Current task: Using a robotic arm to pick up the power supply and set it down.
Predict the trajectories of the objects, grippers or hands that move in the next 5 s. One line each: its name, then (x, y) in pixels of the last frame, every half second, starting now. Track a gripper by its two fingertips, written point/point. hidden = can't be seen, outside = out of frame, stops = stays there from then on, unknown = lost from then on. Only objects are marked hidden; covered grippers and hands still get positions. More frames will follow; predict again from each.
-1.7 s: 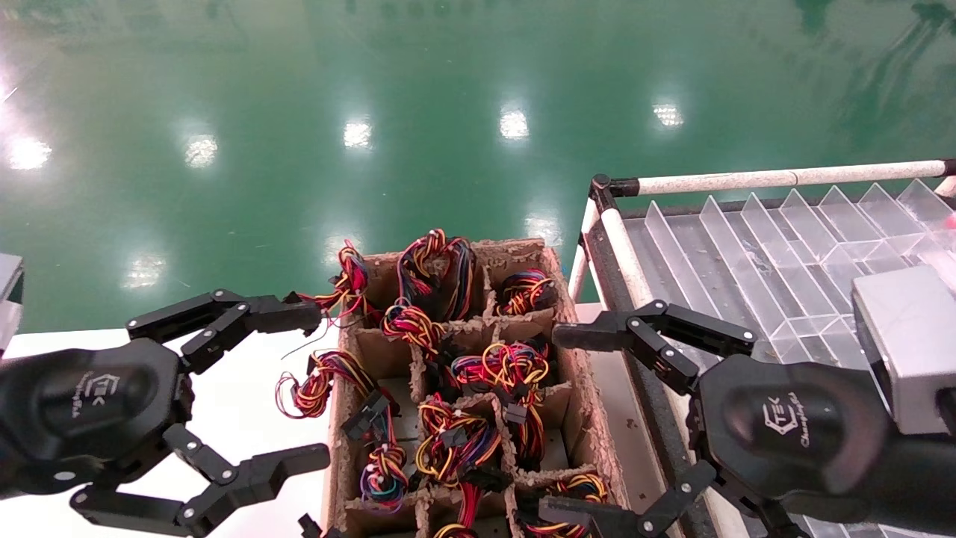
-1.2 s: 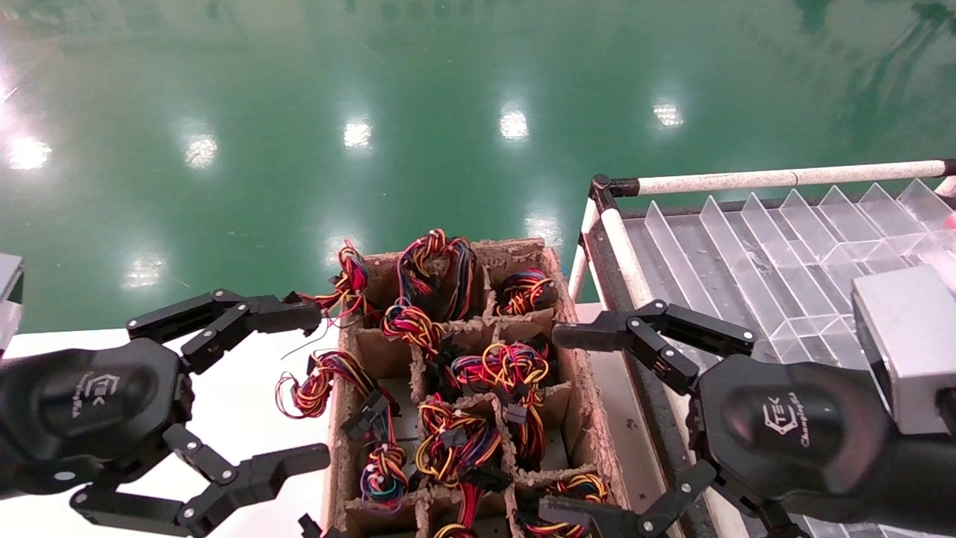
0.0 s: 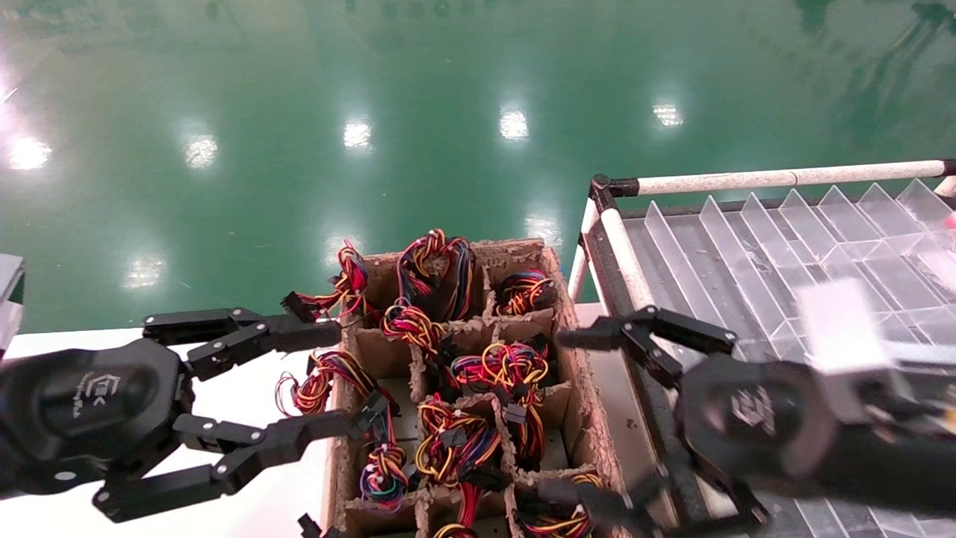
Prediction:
grey power supply with cables: (533, 421) (533, 421) (533, 421) (533, 421) (539, 408) (566, 340) (601, 225) (675, 187) (708, 194) (704, 167) (674, 158)
robot's left gripper: (340, 424)/(332, 326) (349, 390)/(346, 351) (350, 374)/(349, 365) stops
robot's right gripper: (570, 475)/(580, 366) (542, 417)/(560, 348) (519, 430)/(534, 370) (523, 427)/(531, 387) (529, 410)/(531, 391) (554, 291)/(554, 274) (626, 103)/(628, 84) (704, 70)/(708, 54) (726, 85)/(731, 71) (735, 55)/(743, 42) (696, 48)/(703, 36)

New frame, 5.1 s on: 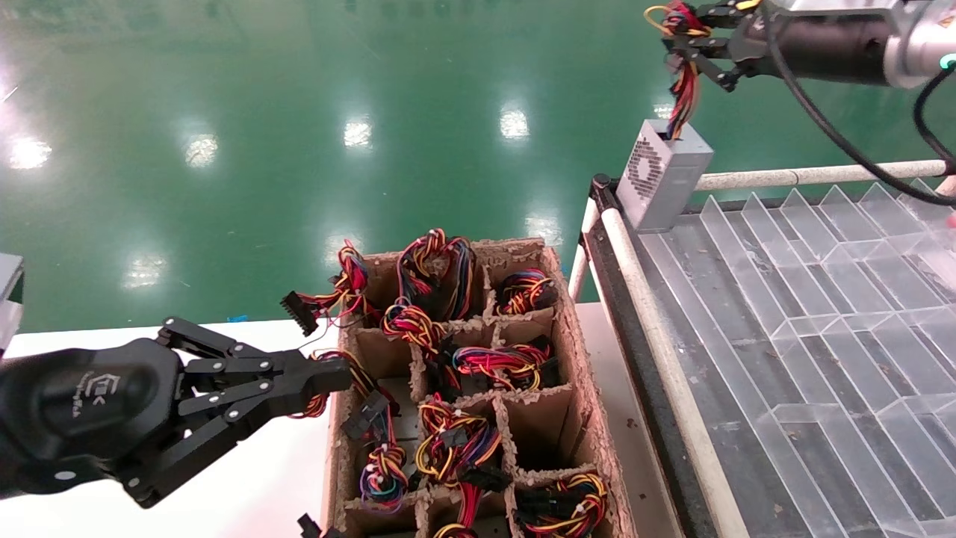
grey power supply with cables: (666, 157) (657, 160) (651, 174) (648, 183) (651, 184) (647, 187) stops
robot's left gripper: (350, 373)/(349, 366) (350, 373)/(349, 366) (350, 373)/(349, 366) (350, 373)/(349, 366) (350, 373)/(349, 366) (350, 373)/(349, 366) (350, 373)/(349, 366) (350, 375)/(349, 365) (349, 392)/(345, 349) (339, 426)/(332, 325) (327, 447)/(320, 313)
robot's right gripper: (687, 48)/(694, 36) (669, 63)/(675, 51) (659, 79)/(665, 68) (639, 97)/(645, 87) (641, 90)/(649, 77) (645, 77)/(662, 45) (616, 110)/(648, 58) (591, 164)/(629, 105) (577, 250)/(608, 180) (574, 425)/(586, 315) outside/(580, 402)

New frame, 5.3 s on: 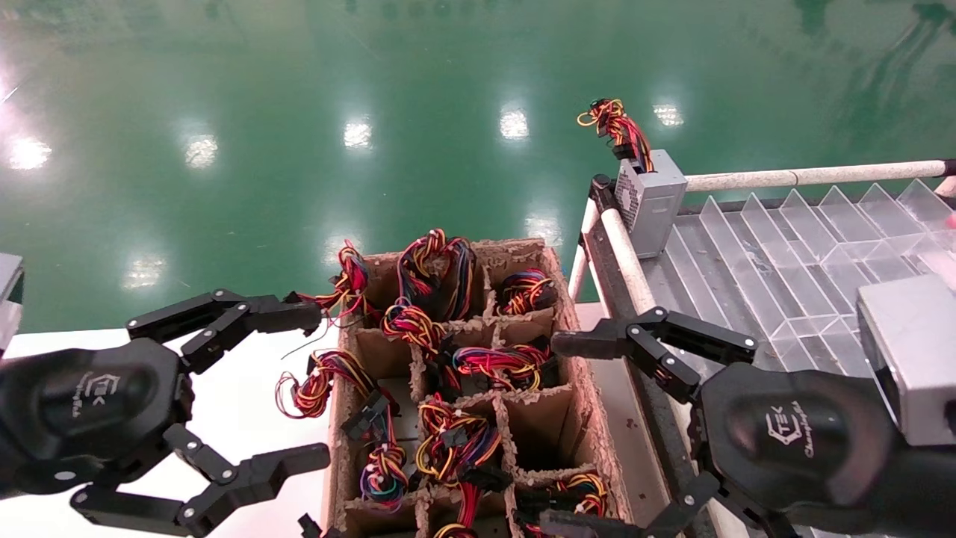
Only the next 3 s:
robot's right gripper: (581, 531)/(581, 387) (580, 516)/(581, 377) stops

